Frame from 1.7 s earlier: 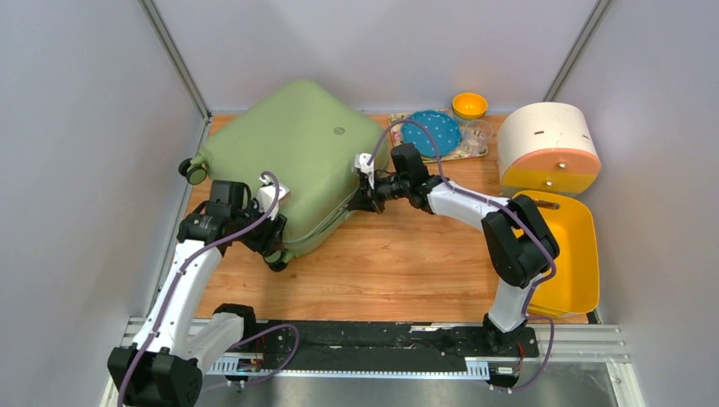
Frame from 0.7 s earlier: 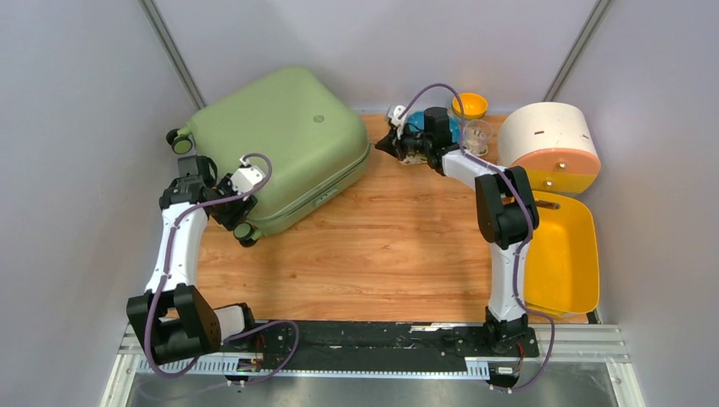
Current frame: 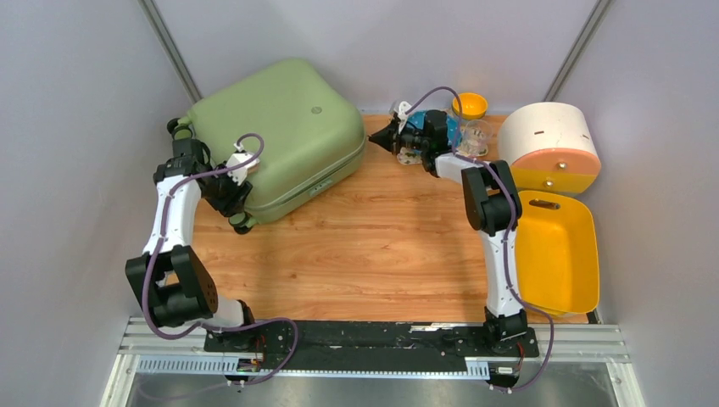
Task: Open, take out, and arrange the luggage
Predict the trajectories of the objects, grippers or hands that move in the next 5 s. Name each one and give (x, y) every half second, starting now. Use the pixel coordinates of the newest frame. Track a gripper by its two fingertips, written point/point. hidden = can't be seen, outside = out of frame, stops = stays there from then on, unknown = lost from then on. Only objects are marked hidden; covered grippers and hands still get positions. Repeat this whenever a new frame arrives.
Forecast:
green hard-shell suitcase: (274, 143) (284, 173) (289, 188) (288, 187) (286, 184) (287, 185) (289, 187) (295, 196) (300, 199) stops
left gripper: (230, 215)/(245, 205) (230, 257)/(248, 243) (228, 249)/(247, 228) (215, 184)/(221, 168) (216, 149)/(221, 136) (254, 112)/(261, 98) (280, 107)/(290, 98) (300, 113)/(311, 103) (319, 116)/(327, 106) (331, 121)/(337, 106) (342, 125)/(350, 106)
right gripper: (368, 137)/(371, 141) (383, 175)/(385, 179) (390, 194)/(392, 197) (387, 188)/(389, 191) (383, 170)/(385, 173) (385, 173)/(387, 176) (388, 180)/(390, 183) (394, 193)/(396, 197) (397, 193)/(400, 196) (394, 187)/(396, 191) (385, 179)/(388, 182)

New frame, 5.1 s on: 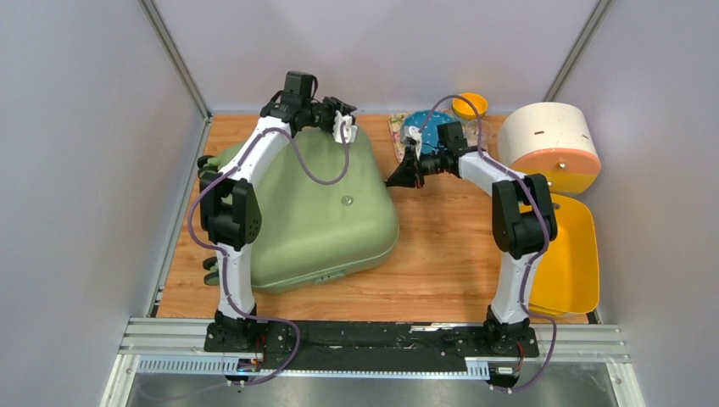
green hard-shell suitcase: (303, 207) (304, 210) (304, 211) (305, 210) (309, 202) (312, 202) (314, 201) (312, 198) stops
left gripper: (347, 129)/(356, 109) (326, 148)/(344, 135) (273, 180)/(290, 170) (215, 206)/(226, 194) (242, 165)/(255, 146) (274, 139)/(288, 124) (309, 118)/(325, 106) (359, 125)/(373, 110) stops
right gripper: (385, 182)/(388, 186) (387, 189)/(389, 192) (388, 191)/(390, 195) (390, 194)/(392, 197) (395, 208)/(398, 211) (395, 214)/(398, 217) (394, 219)/(397, 222) (391, 214)/(394, 217) (392, 190)/(395, 194) (393, 167)/(395, 171) (394, 159)/(396, 162)

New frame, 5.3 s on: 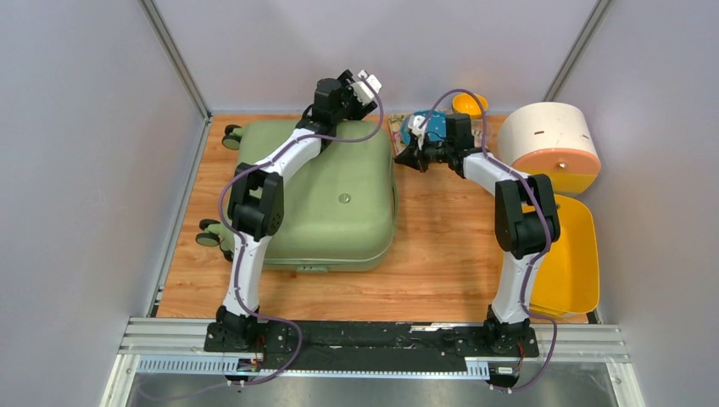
green hard-shell suitcase: (311, 195) (303, 209) (296, 219) (293, 219) (291, 217) (291, 215) (291, 215) (291, 215) (302, 197) (312, 193) (316, 192)
left gripper: (362, 120)/(375, 106) (373, 132)/(367, 101) (369, 144)/(367, 112) (364, 141)/(357, 107) (346, 136)/(343, 105) (306, 134)/(319, 105) (271, 186)/(283, 158) (260, 221)/(273, 195) (266, 171)/(280, 149) (237, 194)/(255, 176) (223, 249)/(242, 219)
right gripper: (394, 159)/(397, 162) (393, 172)/(395, 176) (387, 172)/(390, 176) (382, 170)/(385, 173) (382, 167)/(388, 171) (392, 166)/(411, 171) (380, 213)/(392, 216) (375, 221)/(383, 225) (377, 175)/(384, 182) (390, 172)/(398, 181) (394, 174)/(402, 183)

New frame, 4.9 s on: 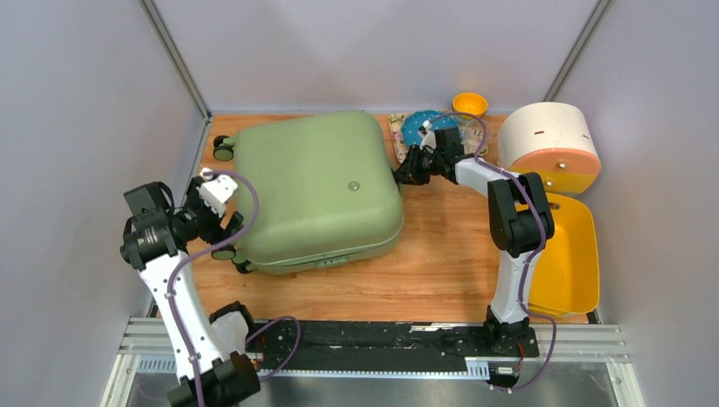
green hard-shell suitcase: (316, 192) (316, 192) (321, 190) (323, 189) (320, 186) (315, 171) (309, 162) stops
left gripper: (222, 248)/(242, 218) (224, 250)/(243, 221) (232, 242)/(246, 227) (233, 211)/(244, 195) (225, 162)/(235, 143) (228, 137)/(235, 116) (233, 121)/(237, 97) (205, 140)/(186, 108) (221, 202)/(192, 179) (233, 216)/(199, 203) (227, 188)/(207, 166)
right gripper: (394, 174)/(402, 183) (394, 174)/(402, 183) (399, 166)/(407, 178) (401, 165)/(409, 178) (397, 160)/(405, 171) (392, 155)/(400, 165) (392, 154)/(401, 163) (396, 133)/(414, 141) (403, 152)/(422, 164) (403, 187)/(424, 202) (388, 199)/(411, 214)

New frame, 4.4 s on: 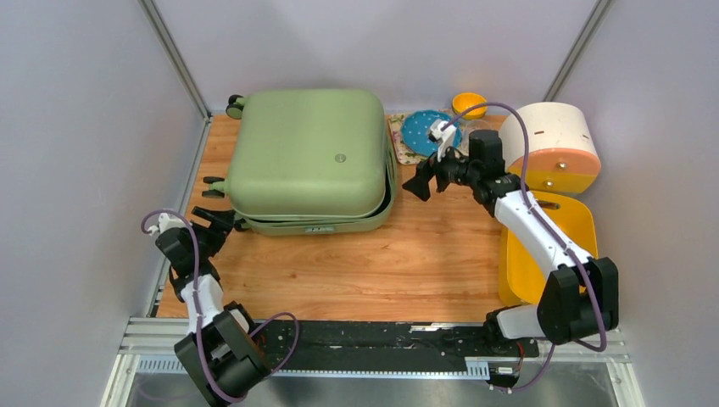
green hard-shell suitcase: (309, 162) (309, 159) (309, 157) (306, 157) (306, 157) (304, 156) (306, 152) (308, 147) (308, 132) (314, 119) (318, 115)
left gripper: (234, 220)/(198, 208) (228, 191)/(206, 171) (222, 163)/(214, 134) (208, 165)/(203, 138) (212, 206)/(209, 188) (220, 193)/(211, 176) (220, 154)/(209, 135) (220, 117)/(209, 97) (237, 148)/(232, 127) (252, 186)/(252, 167) (261, 214)/(265, 196)
right gripper: (404, 186)/(426, 200) (390, 197)/(413, 212) (376, 209)/(399, 224) (356, 193)/(378, 209) (361, 202)/(383, 217) (368, 213)/(391, 229) (356, 214)/(377, 228) (338, 208)/(357, 220) (323, 124)/(340, 129) (351, 66)/(369, 60) (373, 57)/(391, 44)

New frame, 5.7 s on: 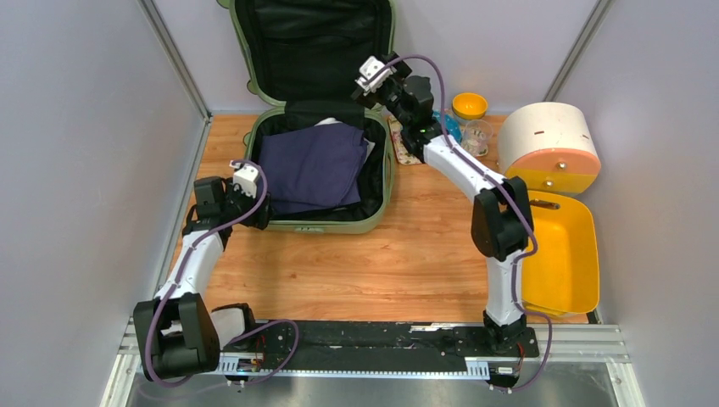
yellow plastic bin: (550, 253) (550, 253) (550, 253) (550, 252) (532, 247) (479, 245) (430, 259) stops
left gripper: (263, 227)/(270, 209) (262, 226)/(269, 204) (262, 226)/(268, 199) (262, 225)/(268, 198) (262, 225)/(268, 198) (262, 221)/(269, 195) (267, 214)/(276, 193) (294, 215)/(307, 198) (320, 215)/(325, 194) (324, 205)/(330, 186) (327, 199)/(333, 180)
right gripper: (359, 99)/(392, 58) (400, 123)/(421, 122) (448, 150)/(458, 183) (497, 196)/(506, 220) (490, 241)/(502, 241) (451, 262)/(466, 260) (410, 285)/(425, 283) (397, 256)/(421, 258) (388, 203)/(407, 206) (376, 191)/(394, 195) (368, 183)/(385, 187)

